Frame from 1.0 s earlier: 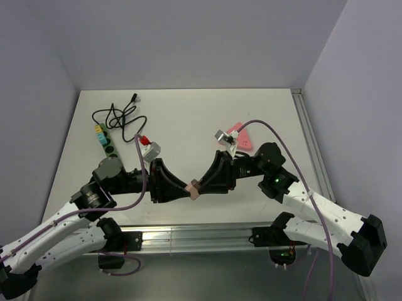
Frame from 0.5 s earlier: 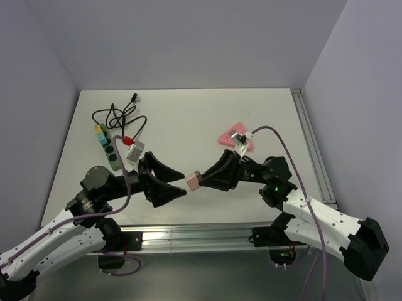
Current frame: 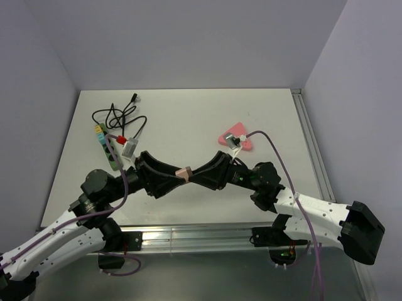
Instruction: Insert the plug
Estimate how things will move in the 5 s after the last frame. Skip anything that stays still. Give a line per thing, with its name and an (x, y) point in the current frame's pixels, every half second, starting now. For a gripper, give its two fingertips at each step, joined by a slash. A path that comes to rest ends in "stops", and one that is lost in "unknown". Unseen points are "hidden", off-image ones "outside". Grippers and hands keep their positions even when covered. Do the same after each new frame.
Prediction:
pinkish-tan plug adapter: (184, 174) (183, 174) (182, 173) (179, 170) (165, 163) (149, 159) (133, 151) (122, 151) (114, 150) (107, 149) (105, 148)
robot's left gripper: (183, 170)/(185, 178) (183, 169)/(184, 174) (183, 169)/(185, 173) (183, 166)/(185, 169) (162, 159)/(166, 159) (145, 156)/(150, 154) (130, 150)/(135, 147) (118, 152)/(123, 149) (110, 148)/(115, 146) (101, 148)/(107, 146) (103, 149)/(108, 146)
robot's right gripper: (189, 176)/(188, 174) (187, 174)/(186, 171) (186, 173)/(185, 170) (185, 172)/(186, 167) (202, 139)/(208, 145) (202, 147)/(214, 159) (208, 148)/(218, 159) (205, 165)/(218, 167) (205, 168)/(219, 165) stops

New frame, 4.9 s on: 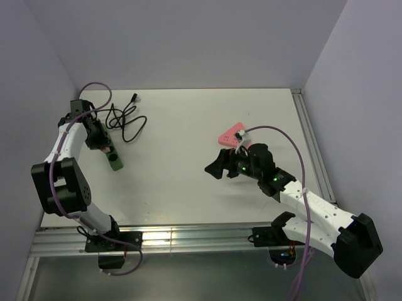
robot's left gripper: (102, 147)/(107, 145) (104, 149)/(109, 147) (103, 148)/(108, 146) (102, 147)/(108, 145) (102, 147)/(108, 145) (103, 148)/(108, 146) (103, 148)/(108, 145) (103, 148)/(108, 145) (98, 158)/(115, 149) (99, 145)/(118, 133) (120, 140)/(136, 131)
robot's right gripper: (205, 169)/(220, 165) (206, 168)/(220, 165) (206, 168)/(220, 165) (206, 168)/(220, 165) (206, 168)/(220, 165) (205, 169)/(220, 165) (206, 169)/(220, 165) (206, 168)/(220, 165) (206, 168)/(221, 164) (209, 165)/(223, 163) (212, 167)/(228, 166)

